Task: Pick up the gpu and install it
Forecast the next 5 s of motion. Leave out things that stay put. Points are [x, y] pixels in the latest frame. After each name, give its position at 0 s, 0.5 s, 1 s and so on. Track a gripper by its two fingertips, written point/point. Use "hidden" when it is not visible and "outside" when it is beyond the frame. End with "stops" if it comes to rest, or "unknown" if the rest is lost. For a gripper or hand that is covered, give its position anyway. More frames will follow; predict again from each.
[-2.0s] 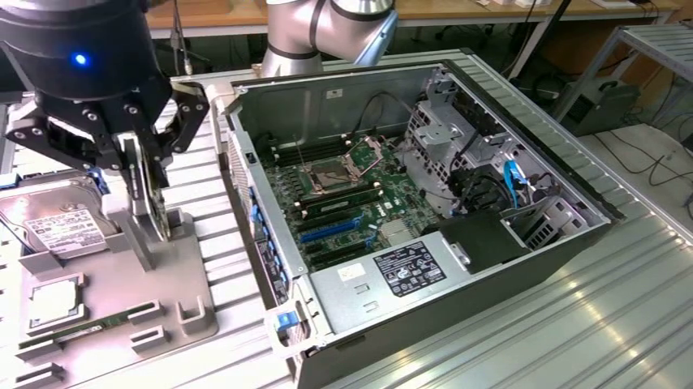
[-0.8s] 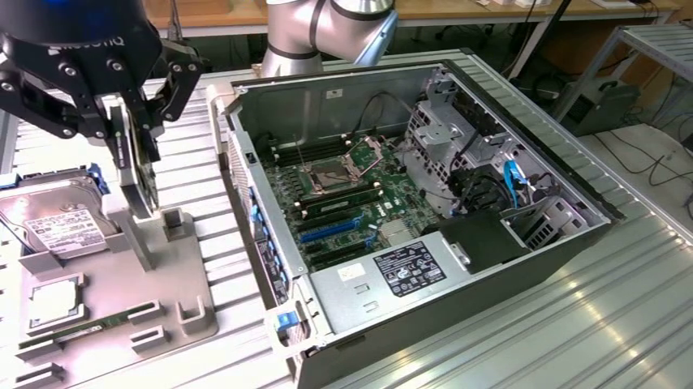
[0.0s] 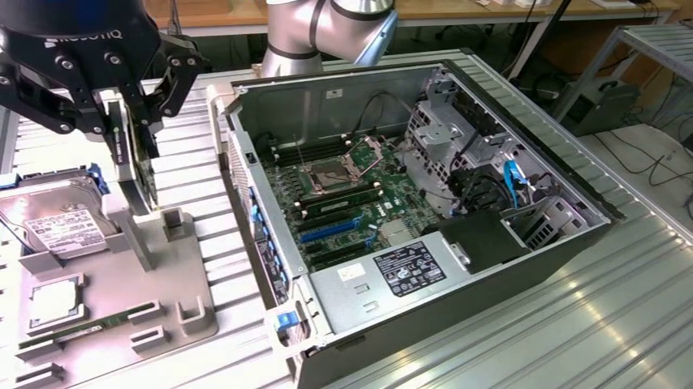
graphics card: [133, 152] [141, 151] [148, 150] [155, 148] [163, 147] [174, 144] [184, 142] [194, 140] [202, 139] [210, 138] [217, 136]
gripper: [149, 152]/[125, 156] [152, 151]/[128, 156] [162, 149]/[139, 154] [172, 147]/[149, 152] [180, 146]/[158, 150] [190, 144]/[168, 149] [199, 143]/[177, 147] [207, 141]/[186, 145] [213, 140]/[192, 144] [219, 139]/[198, 143] [225, 138]/[204, 142]

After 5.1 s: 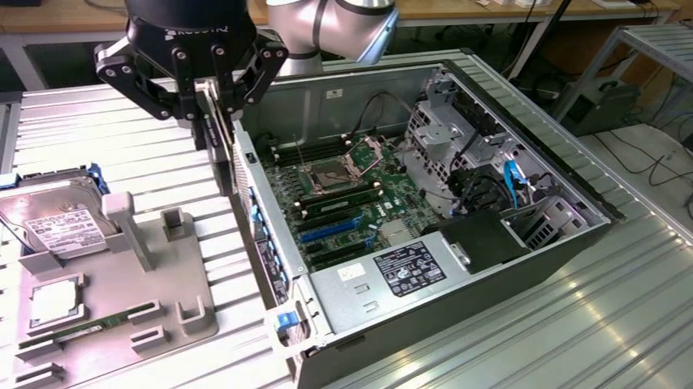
graphics card: [219, 136] [224, 135] [229, 134] [234, 133] [239, 131] [245, 130] [250, 129] [256, 127] [262, 126] [267, 124] [272, 124]
gripper: [226, 138]/[205, 142] [230, 137]/[210, 141] [235, 136]/[215, 140] [240, 136]/[220, 140] [245, 135]/[225, 139] [249, 134]/[230, 138] [258, 133]/[238, 136] [263, 132]/[244, 135] [268, 131]/[249, 134] [273, 130]/[254, 134] [277, 129]/[259, 133]

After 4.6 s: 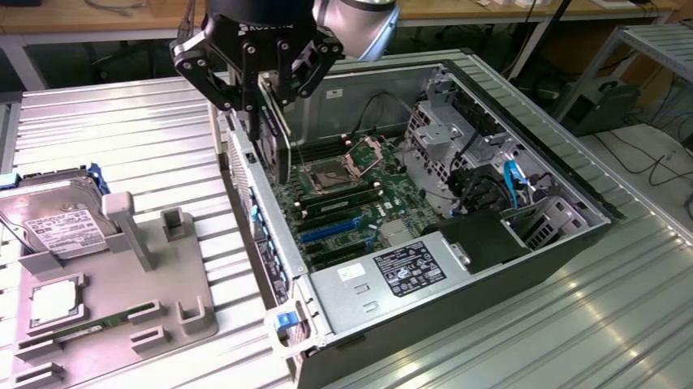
graphics card: [269, 124] [273, 123] [278, 122] [285, 121] [291, 120] [297, 119] [303, 118] [309, 117] [314, 116] [318, 115] [324, 114]
gripper: [274, 130]/[255, 133] [278, 129]/[260, 133] [284, 128]/[266, 131] [290, 127]/[272, 130] [296, 126]/[279, 129] [303, 125]/[285, 128] [308, 124]/[291, 127] [313, 123]/[296, 126] [317, 122]/[300, 126] [322, 121]/[305, 125] [328, 120]/[312, 124]

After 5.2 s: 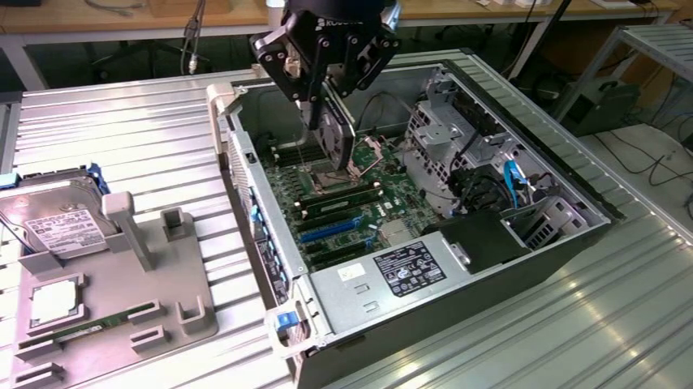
graphics card: [326, 113] [331, 113] [337, 112] [344, 111] [350, 110] [356, 109] [361, 108] [366, 107] [371, 106] [376, 105] [382, 104]
gripper: [330, 120]/[314, 123] [335, 119]/[319, 122] [340, 118]/[324, 121] [347, 117]/[332, 120] [353, 116]/[338, 119] [359, 115]/[344, 118] [364, 114]/[349, 117] [369, 113]/[355, 116] [375, 112]/[360, 115] [381, 111]/[366, 114] [387, 110]/[373, 113]

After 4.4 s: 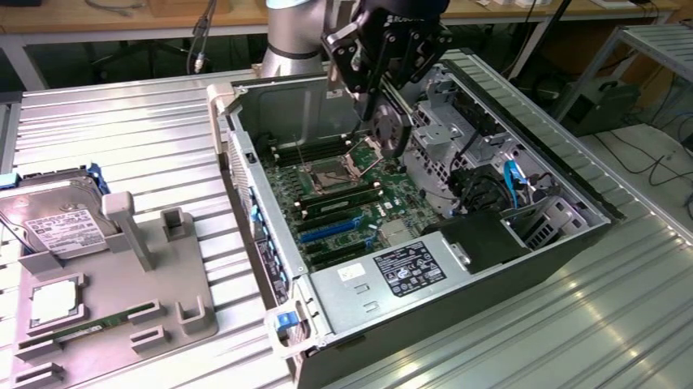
graphics card: [375, 105] [381, 104] [387, 103] [394, 102] stops
gripper: [379, 112]/[365, 114] [386, 110]/[371, 113] [393, 109]/[379, 112] [399, 108]/[385, 111] stops

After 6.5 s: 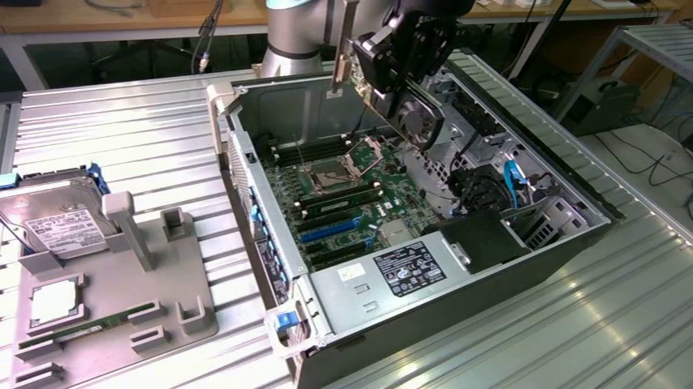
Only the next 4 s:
graphics card: [392, 98] [390, 98] [389, 97] [389, 96] [387, 95] [385, 94] [383, 93] stops

